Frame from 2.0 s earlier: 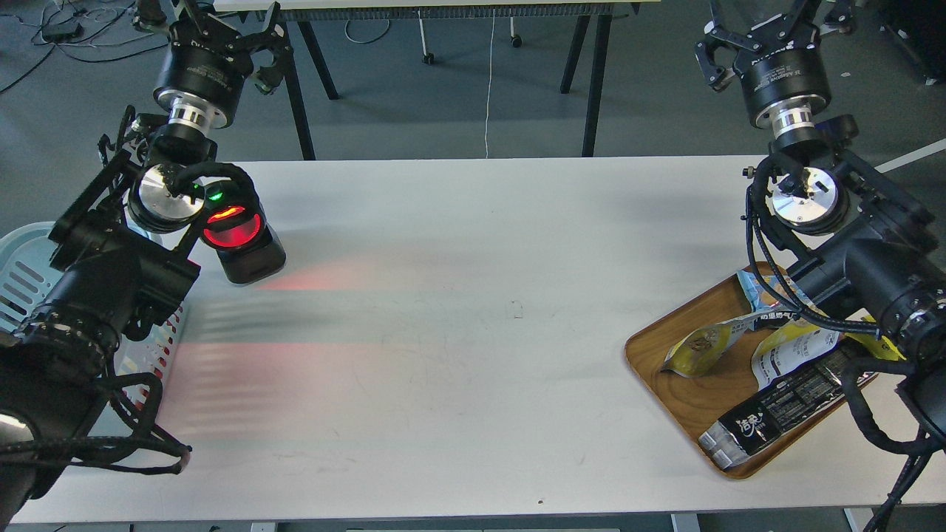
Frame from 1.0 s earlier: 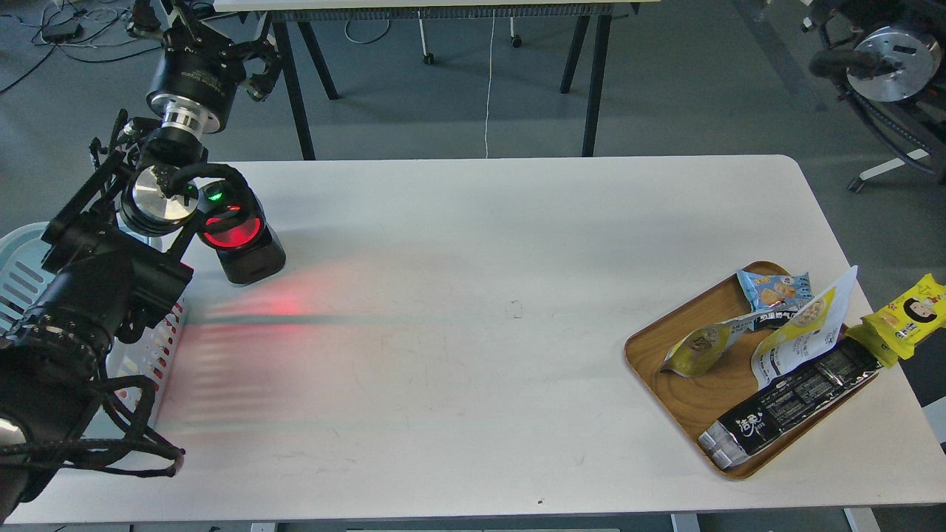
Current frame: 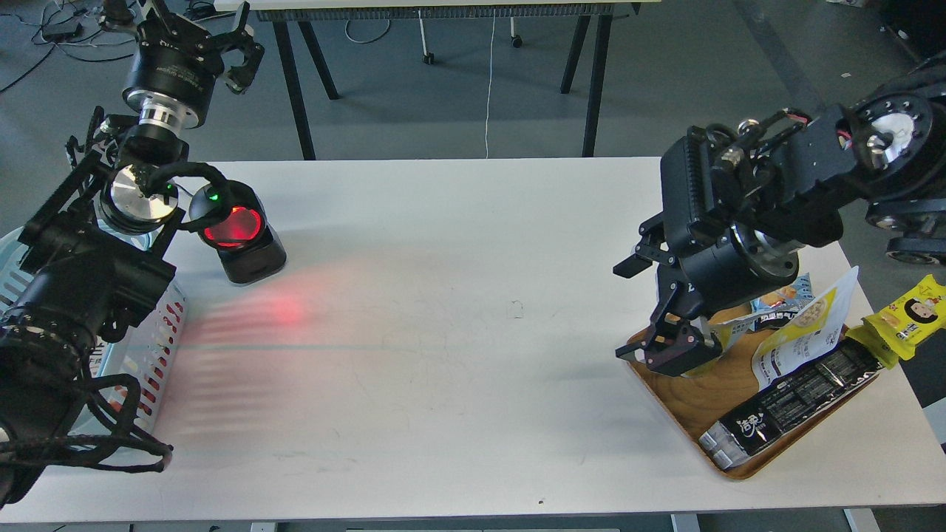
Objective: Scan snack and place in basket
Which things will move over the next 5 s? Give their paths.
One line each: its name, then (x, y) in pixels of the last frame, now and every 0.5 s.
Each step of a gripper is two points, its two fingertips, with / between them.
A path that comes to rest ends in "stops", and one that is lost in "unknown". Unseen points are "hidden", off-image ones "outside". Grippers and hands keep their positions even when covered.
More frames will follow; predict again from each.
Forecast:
yellow and white snack pouch: (714, 341) (714, 341) (714, 341) (704, 337) (664, 315) (569, 284) (495, 274) (470, 303) (470, 312) stops
robot's left gripper: outside/(255, 11) outside/(255, 11) outside/(254, 12) outside/(252, 15) outside/(254, 14) outside/(257, 14) outside/(249, 12) outside/(250, 13) outside/(249, 13) outside outside
robot's right gripper: (615, 350)/(617, 274) (747, 359)/(730, 290) (732, 344)/(725, 300) (713, 319)/(712, 317) (701, 283)/(701, 283) (585, 230)/(585, 230) (503, 254)/(503, 254) (482, 283)/(481, 279) (475, 292)/(472, 264) (451, 202)/(471, 132) outside

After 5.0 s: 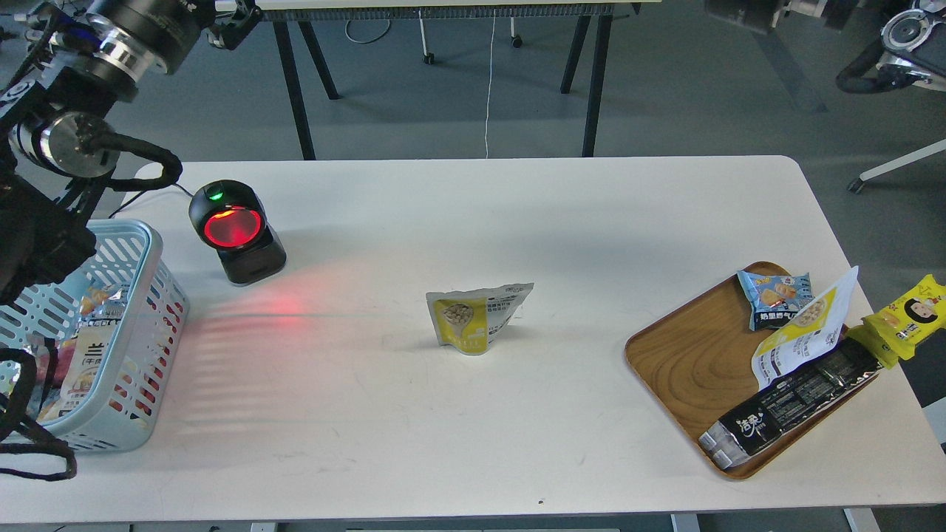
yellow and white snack pouch: (475, 316) (475, 316) (475, 316) (475, 316) (477, 315) (479, 309) (382, 284) (288, 270) (278, 268) (294, 251) (305, 243)
robot's left gripper: outside outside/(413, 10) (563, 228)/(523, 175) (519, 297)/(497, 238) (488, 299)/(479, 277) (474, 286)/(474, 285) (401, 256)/(401, 255) (274, 248)/(273, 247) (267, 244)/(267, 243) (286, 226)/(285, 225) (295, 215)/(294, 214)
robot's right gripper: outside outside outside/(767, 32) (791, 20)/(719, 63) (791, 20)/(719, 63) (793, 17)/(720, 61) (799, 11)/(726, 55) (795, 12)/(722, 55) (796, 9)/(723, 53) (813, 1)/(735, 43) (813, 1)/(735, 42)

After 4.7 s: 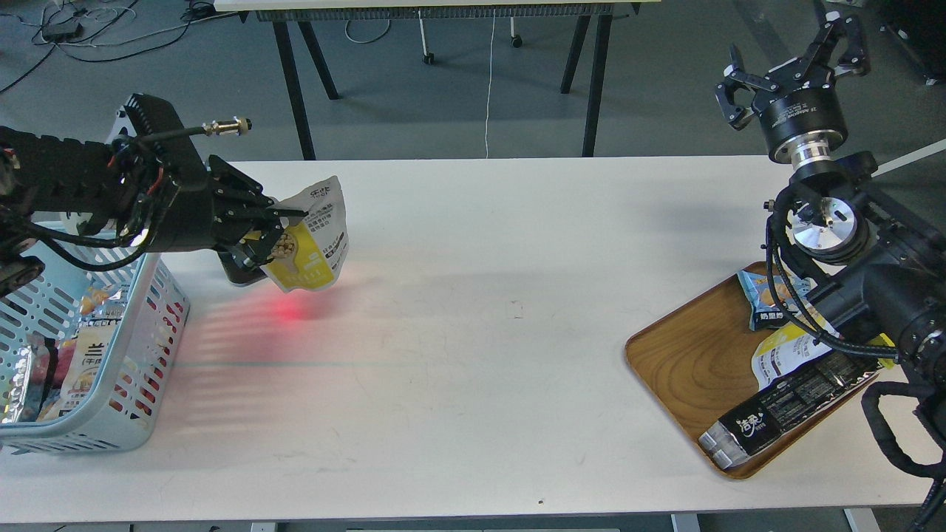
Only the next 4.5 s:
yellow and white snack pouch: (306, 236) (304, 250) (297, 254) (273, 239) (175, 212) (11, 198) (35, 250) (62, 302) (71, 321) (71, 321)
robot's left gripper: (291, 213)/(291, 212) (293, 226)/(292, 225) (281, 230)/(280, 229) (280, 225)/(279, 225) (153, 186)/(152, 186) outside outside (17, 265)/outside (94, 81)/(42, 81) outside
robot's right gripper: (813, 1)/(735, 43) outside/(734, 41) outside/(735, 40) (813, 0)/(735, 41) outside/(735, 41) outside/(736, 41) outside/(740, 39) outside/(741, 39) outside/(777, 16) outside

